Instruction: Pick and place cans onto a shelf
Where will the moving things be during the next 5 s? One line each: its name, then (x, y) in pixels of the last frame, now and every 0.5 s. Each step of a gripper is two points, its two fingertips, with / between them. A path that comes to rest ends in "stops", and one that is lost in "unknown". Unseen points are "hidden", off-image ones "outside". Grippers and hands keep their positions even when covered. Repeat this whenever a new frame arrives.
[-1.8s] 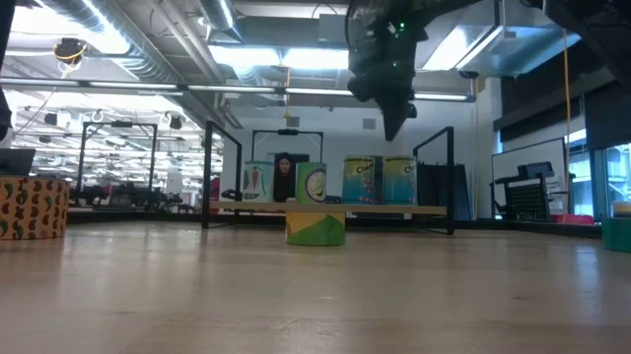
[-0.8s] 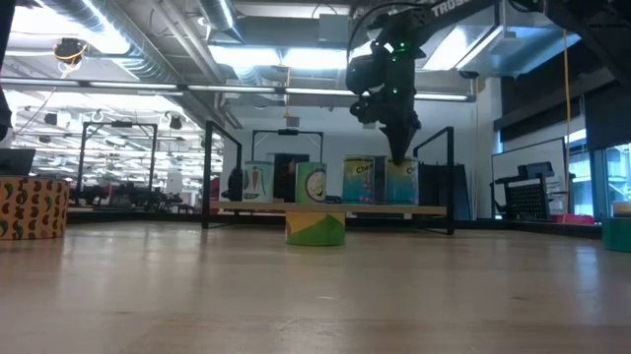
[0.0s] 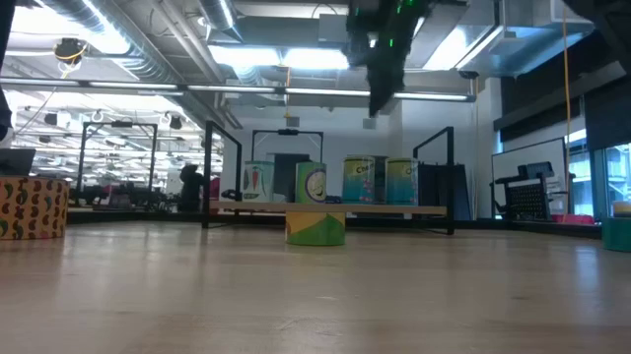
orange bean-patterned can: (28, 207) (28, 207) (28, 207) (28, 207) (28, 207) (28, 207) (28, 207) (28, 207) (28, 207) (28, 207) (37, 199)
robot's left gripper: outside outside outside outside outside (81, 19)/(92, 13) (77, 81)/(90, 77) (48, 143)/(61, 141) (47, 166)/(59, 166) (35, 187)/(46, 190) (27, 195)/(30, 196)
robot's right gripper: (372, 126)/(372, 126) (372, 30)/(372, 30) outside outside stops

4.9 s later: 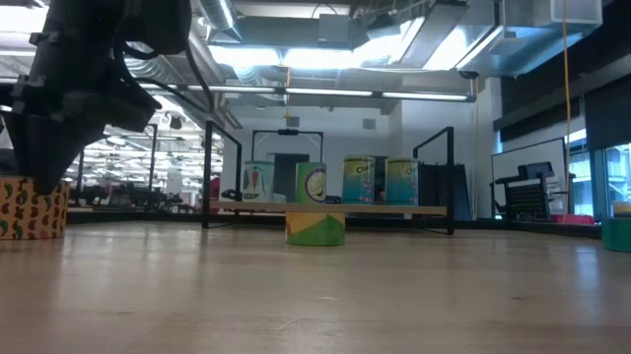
orange bean-patterned can: (28, 207) (77, 167) (131, 126) (213, 96) (255, 124) (275, 159) (295, 163) (303, 165) (303, 180) (305, 183) (307, 187)
robot's left gripper: (26, 194)/(33, 196) (42, 185)/(42, 185) (146, 102)/(146, 102) (221, 77)/(221, 77) (257, 115)/(257, 115) (276, 149)/(276, 149) (298, 152)/(298, 152) (306, 153)/(306, 153) (305, 169)/(305, 169) (311, 168)/(312, 168) (314, 168)/(315, 168)

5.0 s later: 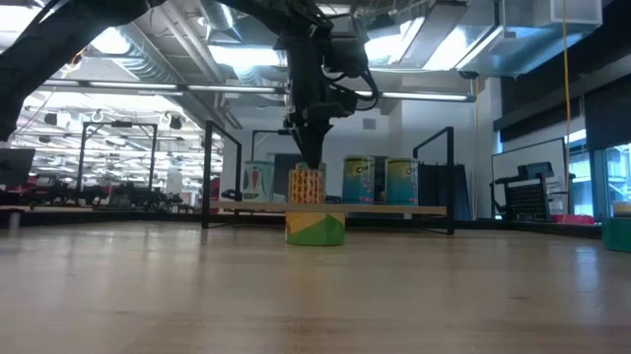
robot's left gripper: (314, 168)/(315, 168) (299, 113)/(301, 112) (279, 13)/(283, 9) outside outside outside outside stops

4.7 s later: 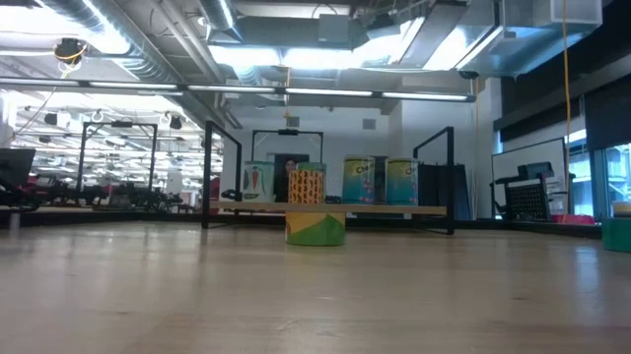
red and white tomato can: hidden hidden hidden (120, 62) (172, 58) (234, 83) (253, 125) (254, 164) (255, 171) (256, 178) (253, 185)
robot's left gripper: outside outside outside (59, 4)/(59, 4) (174, 40)/(174, 40) (237, 62)/(237, 62) (254, 120)/(254, 120) (252, 151)/(252, 151) (256, 158)/(256, 158) (255, 164)/(255, 164) (249, 174)/(249, 174)

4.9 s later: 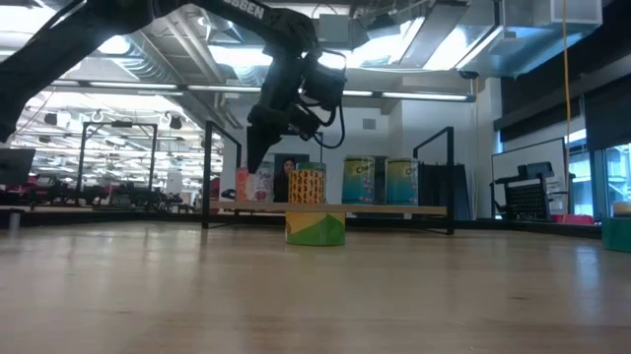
robot's left gripper: (250, 172)/(250, 172) (250, 175)/(250, 175) (249, 175)/(249, 176) (260, 159)/(261, 160) (295, 99)/(295, 98) (286, 6)/(286, 0) outside stops
robot's right gripper: outside outside outside outside outside outside (572, 10)/(571, 11) (627, 103)/(627, 109) (621, 159)/(626, 165) outside outside

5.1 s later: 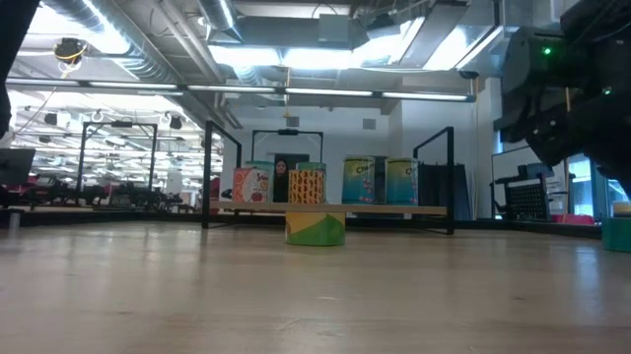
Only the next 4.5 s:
short teal can: (629, 235) (619, 220) (609, 206) (594, 177) (542, 107) (460, 81) (402, 109) (371, 155) (358, 180) (357, 189)
robot's right gripper: outside outside (628, 244)/(629, 245) (591, 181)/(591, 181) (559, 102)/(559, 102) (455, 70)/(455, 70) (387, 97)/(387, 97) (364, 150)/(364, 150) (356, 190)/(356, 190) (355, 193)/(356, 193)

